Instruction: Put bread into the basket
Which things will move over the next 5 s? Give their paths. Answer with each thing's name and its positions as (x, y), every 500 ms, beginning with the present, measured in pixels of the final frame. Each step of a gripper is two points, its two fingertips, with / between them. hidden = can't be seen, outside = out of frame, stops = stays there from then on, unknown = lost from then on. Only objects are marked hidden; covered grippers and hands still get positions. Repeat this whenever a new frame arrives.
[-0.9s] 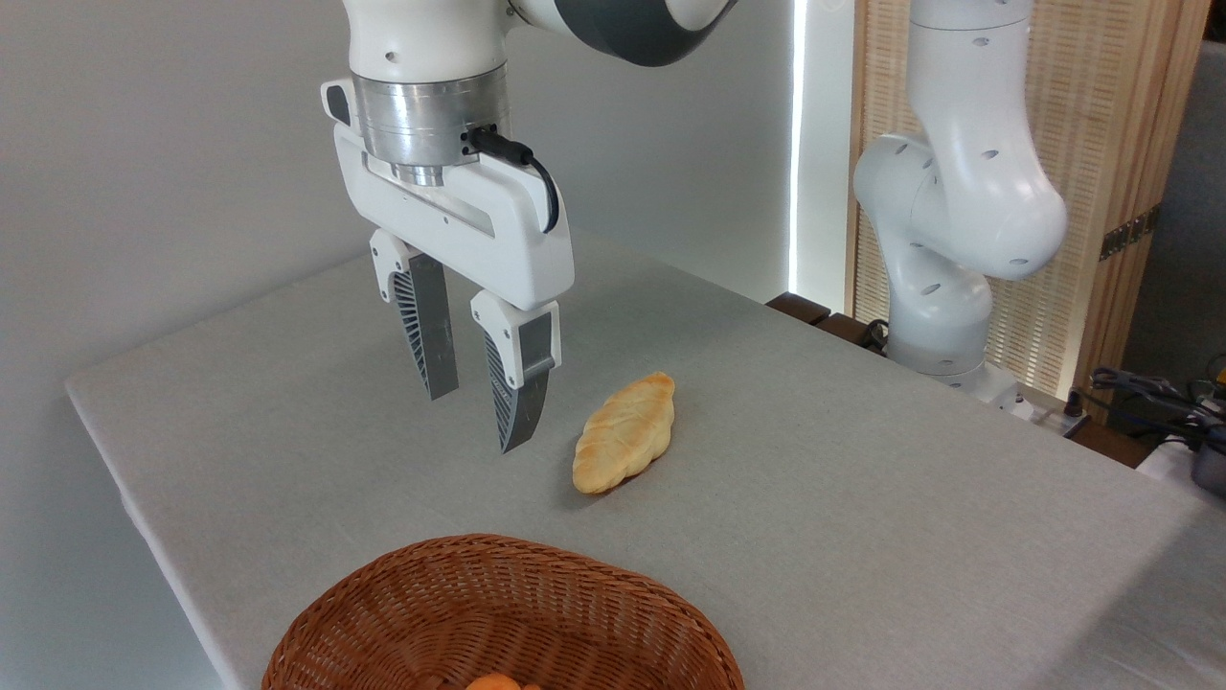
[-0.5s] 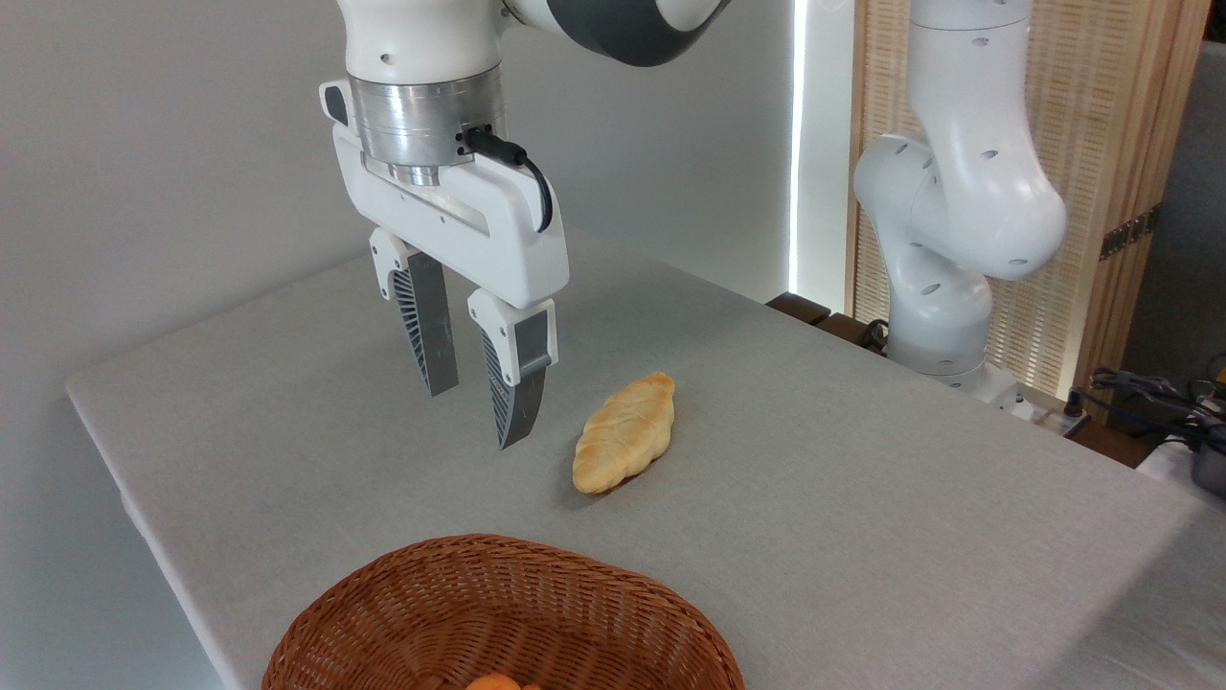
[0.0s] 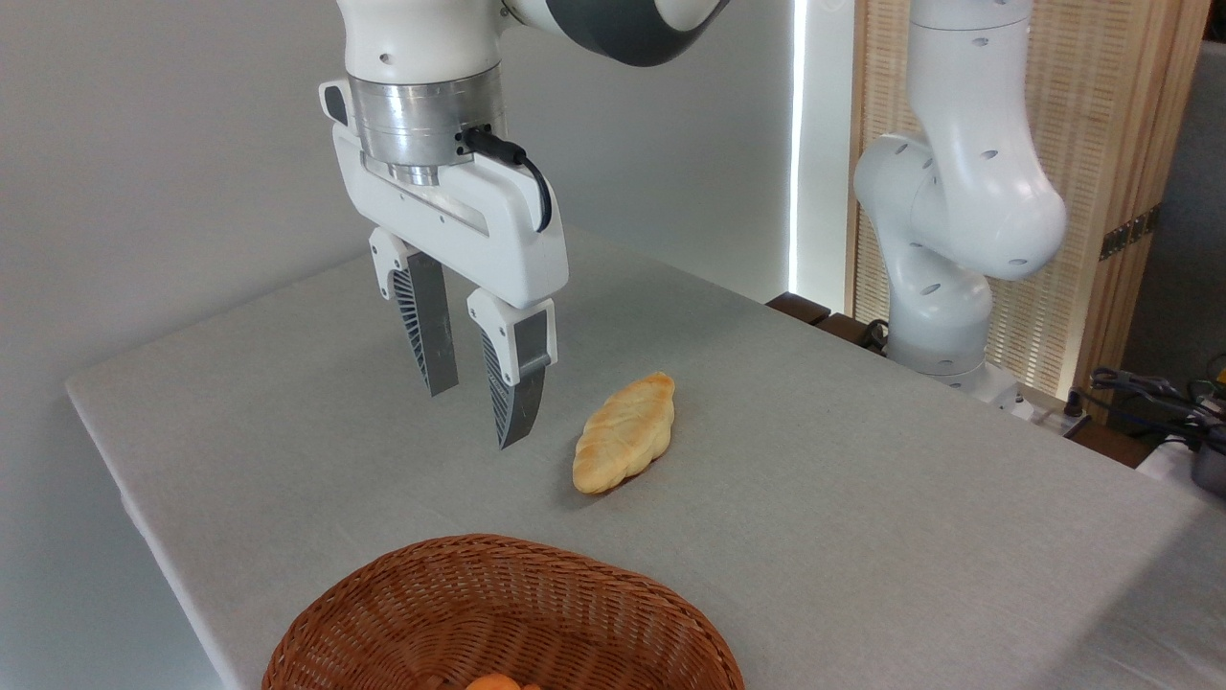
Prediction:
golden bread loaf: (625, 433) (625, 433) (625, 433) (625, 433) (625, 433) (625, 433) (625, 433) (623, 435) (598, 431) (467, 439) (414, 500)
robot gripper: (444, 391)/(513, 445) (444, 391)/(513, 445) (451, 396)/(520, 448) (497, 391)/(562, 438) (540, 407)/(603, 445) (580, 429)/(642, 458) (588, 433)/(649, 462) (594, 435)/(644, 456) (565, 426)/(613, 447) (441, 426)/(490, 454) (386, 466)/(444, 502)

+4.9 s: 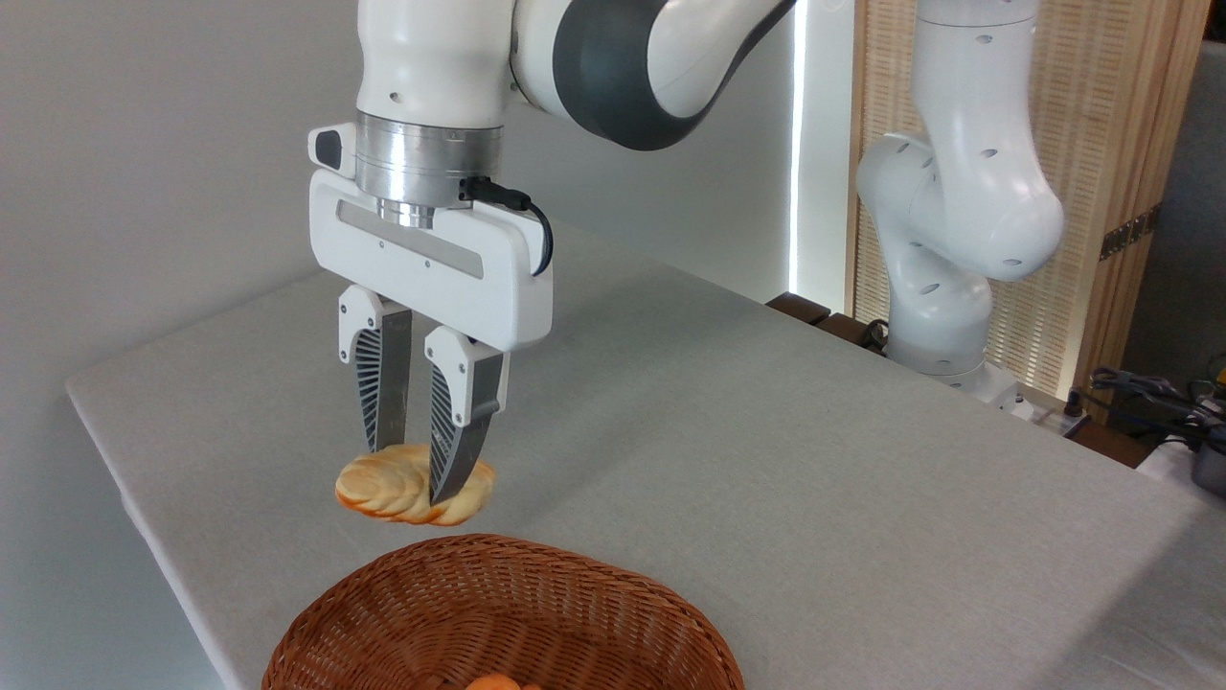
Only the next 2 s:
golden bread loaf: (414, 485) (414, 558) (422, 609) (435, 621) (435, 621)
robot gripper: (387, 466)/(442, 500) (381, 469)/(451, 511) (380, 475)/(461, 521) (414, 463)/(497, 506) (458, 439)/(538, 477)

